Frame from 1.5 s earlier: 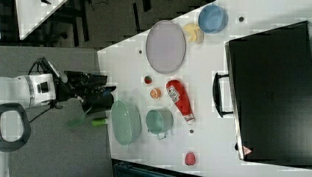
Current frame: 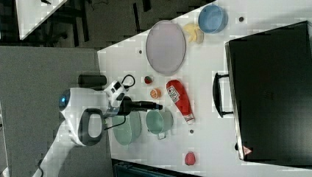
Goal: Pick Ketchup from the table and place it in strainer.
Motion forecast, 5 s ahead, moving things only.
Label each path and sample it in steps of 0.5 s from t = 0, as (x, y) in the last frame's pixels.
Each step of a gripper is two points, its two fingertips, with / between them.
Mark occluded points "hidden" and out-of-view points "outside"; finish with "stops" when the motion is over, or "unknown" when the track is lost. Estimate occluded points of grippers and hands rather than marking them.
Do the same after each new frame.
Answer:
red ketchup bottle: (179, 100) (179, 100) (179, 100) (175, 99) (166, 98) (151, 98) (121, 105) (109, 115) (110, 117) (116, 120) (125, 123)
black robot gripper: (162, 107)/(156, 105) (173, 106)/(167, 104) (184, 104)/(178, 102) (186, 102)/(181, 101) (177, 101)/(172, 99) (163, 100)/(157, 99) (131, 108)/(126, 108) (118, 119)/(112, 119) (118, 122)/(112, 122) (122, 124)/(116, 125) (125, 123)/(117, 123)

